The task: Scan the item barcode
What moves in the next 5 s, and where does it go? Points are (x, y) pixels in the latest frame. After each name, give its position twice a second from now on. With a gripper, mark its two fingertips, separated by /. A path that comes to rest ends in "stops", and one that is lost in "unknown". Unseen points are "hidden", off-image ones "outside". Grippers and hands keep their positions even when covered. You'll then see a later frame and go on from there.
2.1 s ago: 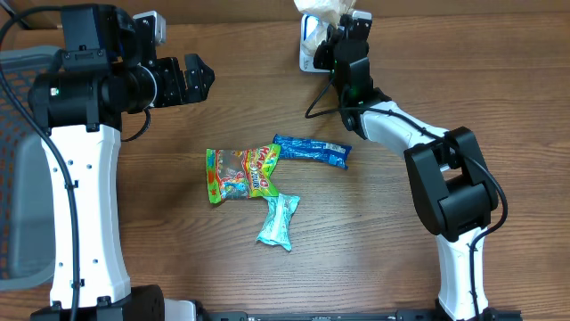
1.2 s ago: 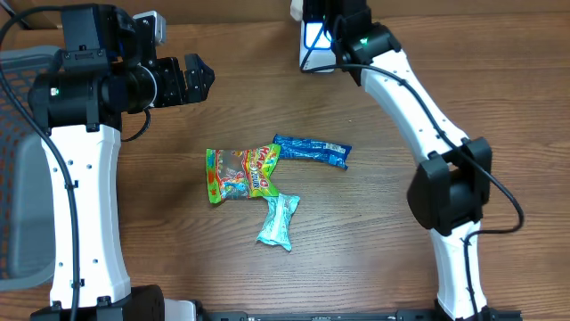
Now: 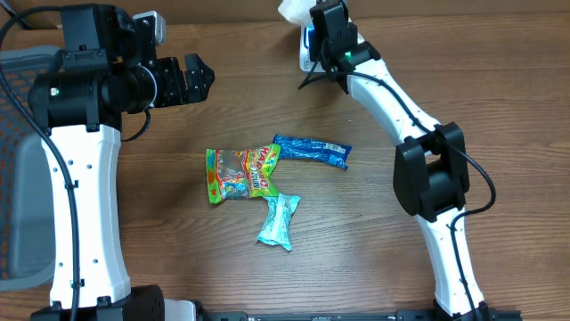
translucent white pouch: (318, 16) (408, 55) (443, 164) stops
dark blue snack bar packet: (312, 151) (312, 151) (312, 151) (312, 151) (312, 151) (311, 138) (310, 138) (310, 144) stops
robot's right gripper: (331, 34)/(331, 34) (418, 71)/(418, 71) (437, 153)/(461, 163) (359, 108)/(388, 110) (321, 178)/(334, 178) (342, 121)/(359, 122) (311, 127)/(337, 148) (302, 141)/(311, 148) (318, 155)/(326, 157) (321, 128)/(340, 138) (325, 122)/(334, 130)

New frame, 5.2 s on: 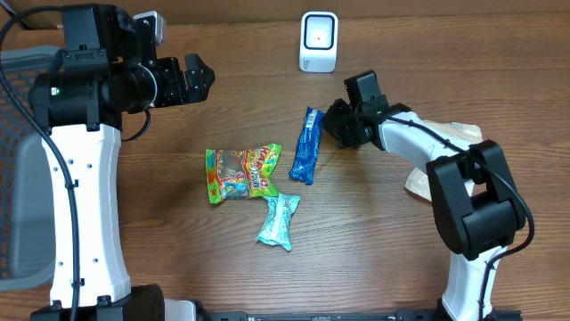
dark blue snack bar packet: (307, 145) (305, 144) (305, 144) (302, 146) (299, 148) (299, 148) (298, 148) (298, 118) (308, 75) (327, 21) (336, 20)
robot's right gripper: (321, 122)/(330, 129) (307, 118)/(324, 128) (306, 142)/(319, 151) (301, 143)/(302, 143) (301, 115)/(305, 114) (302, 152)/(318, 157) (293, 141)/(301, 145) (294, 126)/(294, 126) (296, 103)/(296, 103) (339, 51)/(339, 50) (339, 20)/(339, 20)

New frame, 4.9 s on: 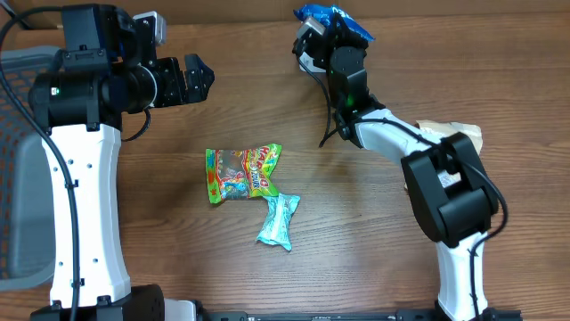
translucent white pouch: (444, 164) (444, 164) (444, 164) (444, 164) (444, 164) (444, 164) (444, 164) (449, 167) (471, 162) (487, 157) (488, 156)
dark blue snack bar packet: (335, 21) (343, 11) (330, 21) (343, 24) (341, 20) (332, 21) (313, 21) (390, 115) (434, 152) (443, 152) (443, 152)
robot's right gripper: (338, 18)/(338, 18) (345, 5)/(346, 5) (337, 16)/(337, 16) (351, 15)/(351, 15) (345, 12)/(345, 12) (334, 15)/(334, 15) (328, 37)/(329, 34) (407, 138)/(407, 138) (448, 145)/(455, 147) (380, 121)/(414, 131) (269, 195)/(294, 189)

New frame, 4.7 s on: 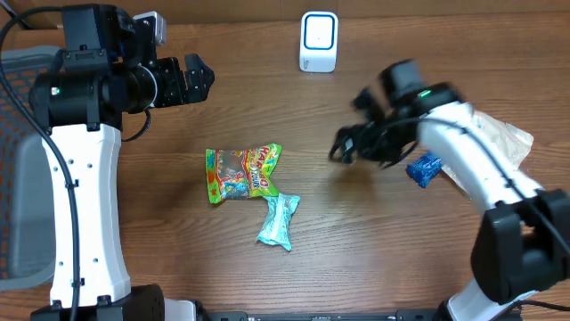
light teal snack packet: (278, 221) (278, 221) (316, 220) (339, 211) (337, 210) (337, 209) (337, 209) (349, 187) (356, 175) (353, 175) (347, 174)
robot's right gripper: (330, 161)/(361, 159) (241, 206)/(270, 203) (284, 219)/(319, 218) (340, 193)/(372, 195) (357, 202)/(357, 202) (324, 159)/(365, 160) (322, 235)/(361, 234) (358, 205)/(396, 203) (352, 171)/(386, 176) (359, 169)/(384, 176) (360, 176)/(364, 177)

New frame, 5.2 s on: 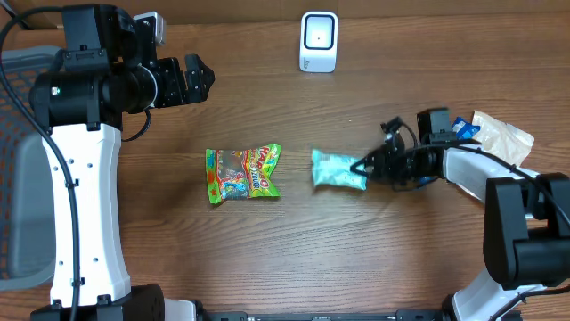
light teal snack packet: (339, 170) (343, 128) (340, 87) (336, 47) (334, 17) (330, 14) (338, 22) (337, 17) (336, 16) (356, 37) (410, 88)
robot's right gripper: (352, 169)/(354, 170) (359, 127)/(360, 127) (369, 112)/(370, 112) (348, 47)/(348, 47) (345, 19)/(346, 19) (333, 22)/(333, 21) (341, 25)/(341, 25) (339, 20)/(339, 20) (337, 20)/(337, 20) (319, 43)/(319, 43) (424, 100)/(424, 100)

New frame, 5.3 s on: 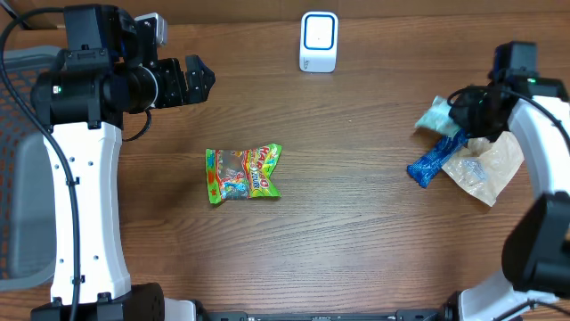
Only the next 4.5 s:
light teal snack packet: (443, 119) (426, 128) stops
green Haribo candy bag: (242, 173) (242, 173) (242, 173) (242, 173) (218, 183) (267, 160) (316, 138) (302, 148) (294, 154) (310, 150)
robot's right gripper: (458, 121)/(459, 121) (425, 81)/(452, 98) (271, 148)/(299, 149) (246, 166)/(273, 155) (227, 217)/(239, 184) (237, 195)/(237, 195) (324, 158)/(324, 158) (312, 190)/(312, 190) (295, 170)/(295, 170) (355, 120)/(382, 128)

